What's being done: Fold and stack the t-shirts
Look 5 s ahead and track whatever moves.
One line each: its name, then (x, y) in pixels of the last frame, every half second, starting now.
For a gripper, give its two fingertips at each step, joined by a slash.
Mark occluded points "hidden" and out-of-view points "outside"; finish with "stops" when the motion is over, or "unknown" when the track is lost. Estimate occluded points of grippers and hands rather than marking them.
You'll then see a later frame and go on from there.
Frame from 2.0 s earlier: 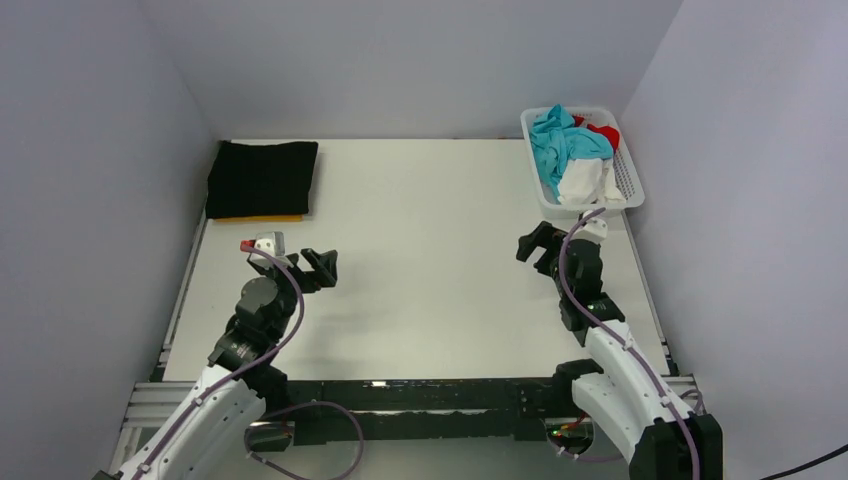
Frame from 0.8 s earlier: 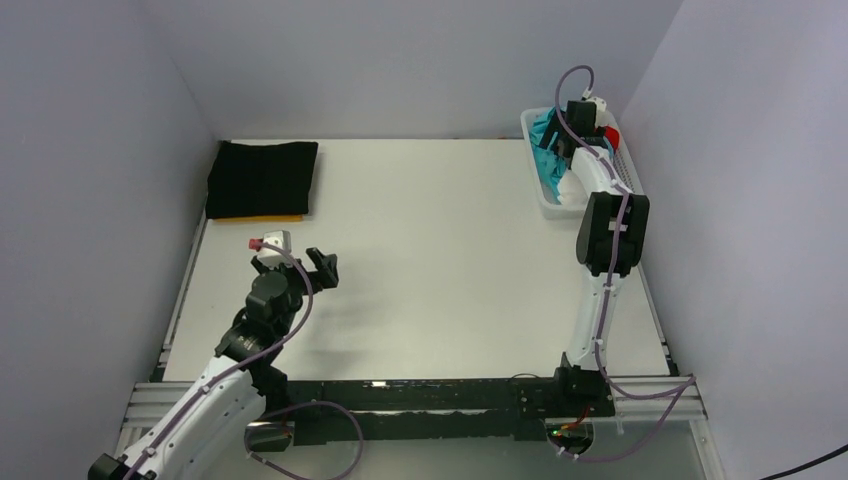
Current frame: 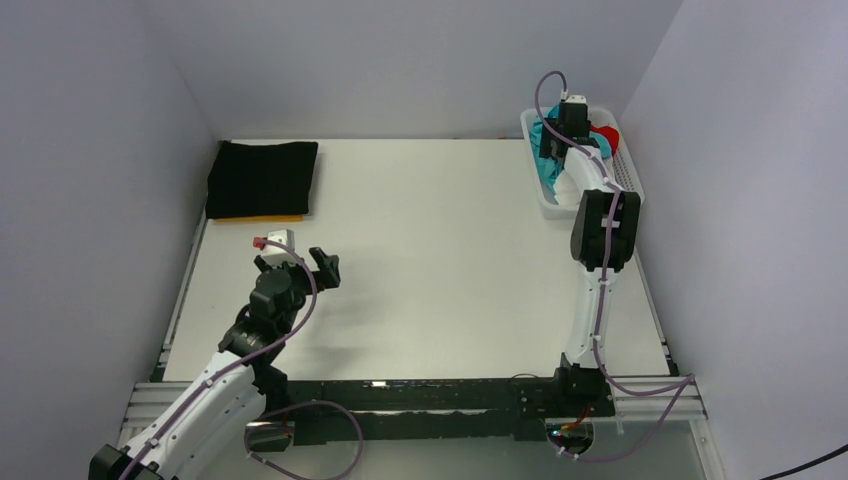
teal t-shirt: (566, 147) (565, 147) (571, 137) (572, 103) (561, 122) (552, 149) (553, 149) (553, 148) (560, 139) (592, 105) (569, 91)
white t-shirt: (584, 182) (584, 182) (574, 158) (587, 107) (587, 132) (580, 164) (580, 164) (580, 164) (581, 165) (587, 170) (589, 173)
red t-shirt: (596, 142) (596, 142) (585, 170) (578, 179) (580, 183) (582, 186) (582, 186) (582, 186) (582, 186) (579, 184) (569, 172)
robot's right gripper: (547, 152)/(571, 154) (557, 148)/(562, 148) (581, 103)/(587, 104) outside (612, 39)/(618, 40) (577, 111)/(614, 117) (586, 88)/(622, 93) (588, 113)/(589, 113) (605, 77)/(606, 77) outside outside

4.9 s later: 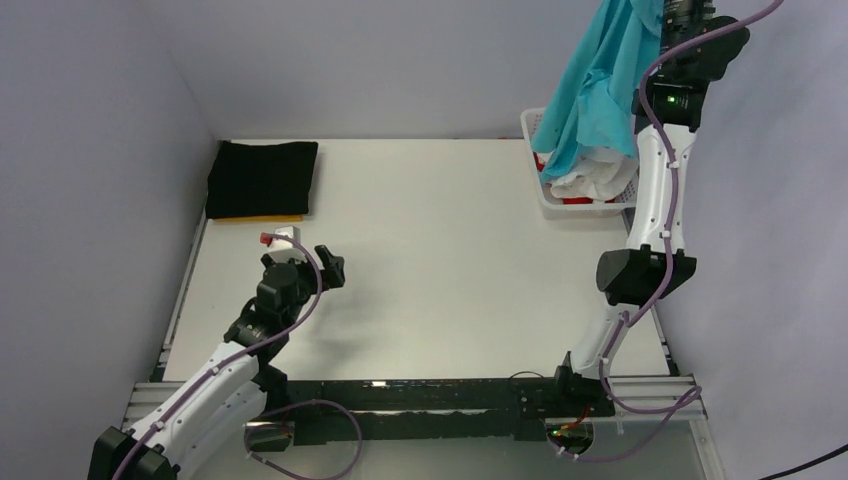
teal t-shirt: (602, 84) (484, 110) (425, 198) (419, 245) (419, 245) (419, 245) (412, 247) (409, 213) (406, 160) (400, 80) (419, 160)
red t-shirt: (572, 179) (562, 155) (560, 144) stops
robot's left gripper: (306, 263)/(341, 257) (300, 262)/(335, 255) (290, 272)/(324, 261) (325, 284)/(358, 276) (358, 280)/(380, 272) (379, 278)/(379, 278) (366, 251)/(366, 251) (299, 176)/(299, 176) (268, 72)/(268, 72) (264, 27)/(264, 27) (311, 167)/(311, 167)
robot's right gripper: outside outside (480, 118)/(481, 118) (501, 205)/(533, 212) (502, 227)/(535, 235) (491, 241)/(519, 248) (502, 234)/(503, 234) (542, 152)/(543, 152) (544, 65)/(545, 65) (527, 26)/(528, 26) (511, 151)/(512, 151)

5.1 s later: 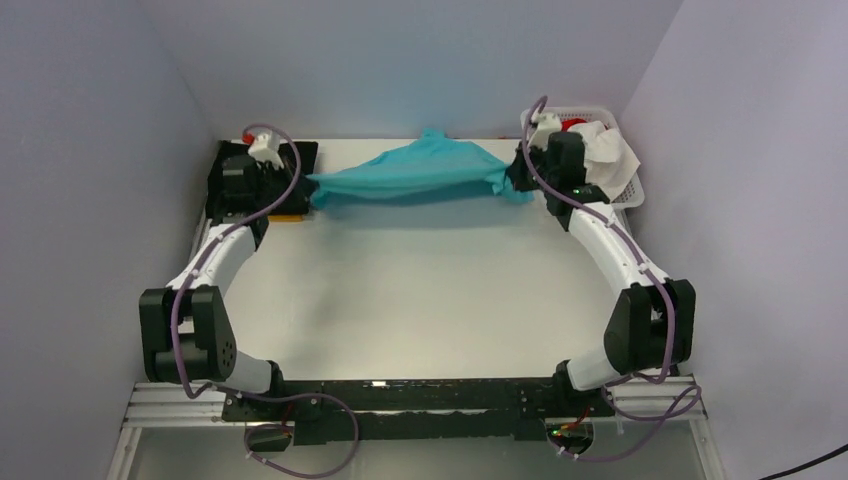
teal t-shirt: (421, 172) (419, 202) (417, 231) (419, 233) stops
robot's left gripper: (316, 183)/(316, 183) (337, 259)/(337, 259) (316, 298)/(323, 294) (302, 280)/(335, 263) (330, 279)/(361, 267) (333, 280)/(364, 268) (333, 277)/(364, 265) (292, 307)/(325, 288) (292, 309)/(309, 292) (318, 287)/(318, 287) (311, 297)/(311, 297)
robot's right gripper: (508, 170)/(508, 170) (503, 236)/(504, 236) (502, 291)/(516, 292) (485, 278)/(522, 281) (482, 289)/(517, 293) (513, 301)/(513, 301) (534, 302)/(546, 303) (519, 266)/(558, 276) (517, 270)/(554, 283) (518, 278)/(555, 291) (513, 307)/(540, 318)

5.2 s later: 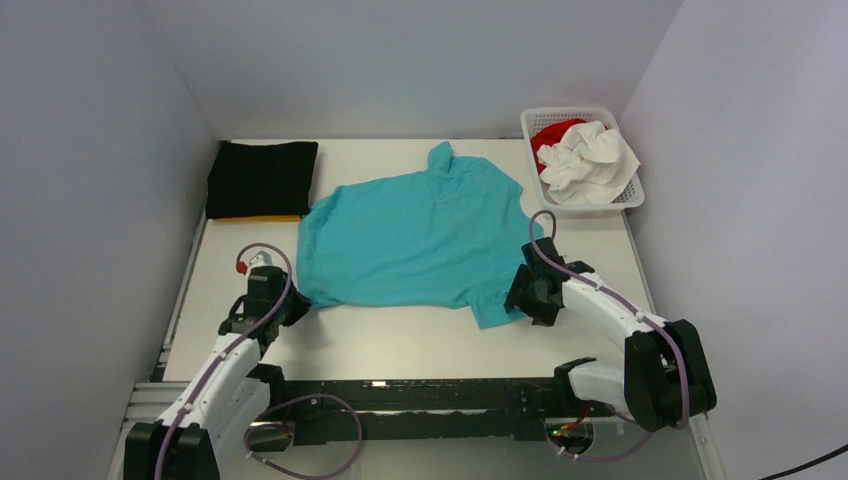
teal t-shirt: (417, 239) (417, 238) (417, 234) (421, 208) (421, 202) (439, 242) (426, 267) (417, 257) (414, 242) (411, 232) (411, 232)
robot's left gripper: (309, 302)/(309, 302) (308, 306)/(308, 306) (309, 281)/(309, 281) (276, 189)/(276, 189) (202, 160)/(202, 160) (179, 195)/(179, 195) (254, 201)/(254, 201) (290, 201)/(290, 201) (304, 163)/(304, 163) (306, 160)/(331, 143) (327, 182)/(356, 170)
robot's right gripper: (509, 310)/(532, 321) (509, 304)/(517, 307) (520, 274)/(521, 274) (558, 174)/(558, 174) (639, 87)/(640, 87) (699, 105)/(700, 105) (597, 131)/(598, 131) (529, 144)/(529, 144) (512, 128)/(513, 128) (481, 129)/(512, 132) (464, 177)/(498, 179)

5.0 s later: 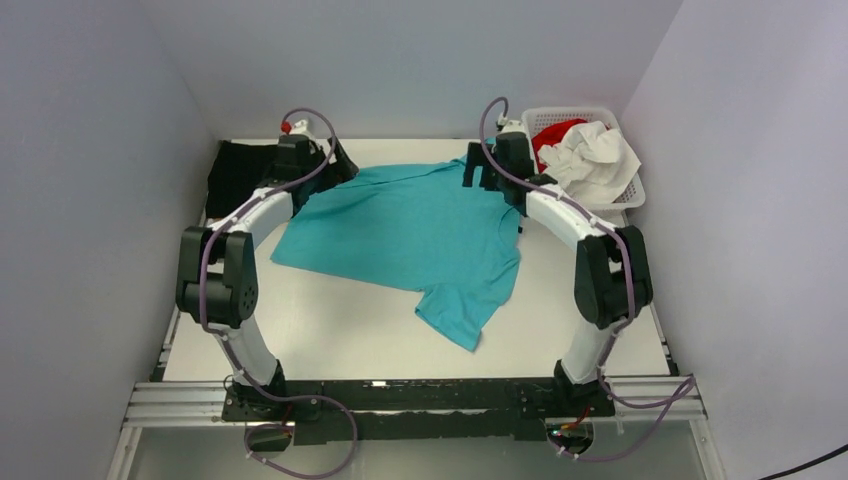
teal t-shirt: (411, 232) (415, 238) (429, 263) (431, 281) stops
robot's left gripper: (327, 181)/(355, 169) (330, 232)/(357, 218) (342, 284)/(371, 269) (335, 241)/(367, 227) (339, 240)/(369, 227) (340, 229)/(370, 216) (337, 189)/(363, 173) (324, 202)/(356, 190) (324, 282)/(354, 269) stops
robot's right gripper: (465, 176)/(499, 178) (460, 251)/(493, 254) (496, 282)/(530, 292) (481, 260)/(515, 265) (461, 264)/(492, 269) (461, 264)/(493, 268) (461, 265)/(493, 268) (452, 246)/(482, 233) (378, 217)/(387, 183) (349, 225)/(352, 191) (347, 212)/(352, 179)

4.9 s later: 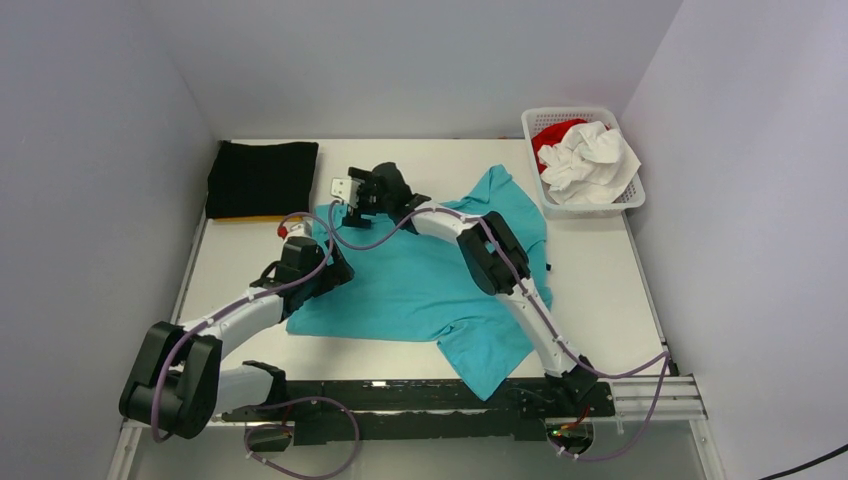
robot's left gripper: (321, 286)/(351, 271) (322, 285)/(352, 271) (321, 286)/(351, 272) (321, 287)/(351, 273) (323, 286)/(353, 272) (327, 285)/(356, 272) (324, 290)/(354, 277) (319, 296)/(350, 281) (355, 241)/(385, 232) (374, 260)/(403, 252) (365, 270)/(396, 263)
robot's right gripper: (347, 217)/(351, 184) (362, 186)/(374, 156) (373, 195)/(382, 164) (349, 216)/(351, 182) (349, 213)/(352, 180) (350, 171)/(368, 144) (364, 172)/(384, 148) (402, 173)/(426, 149) (471, 199)/(494, 173) (474, 199)/(484, 180) (479, 196)/(482, 191)

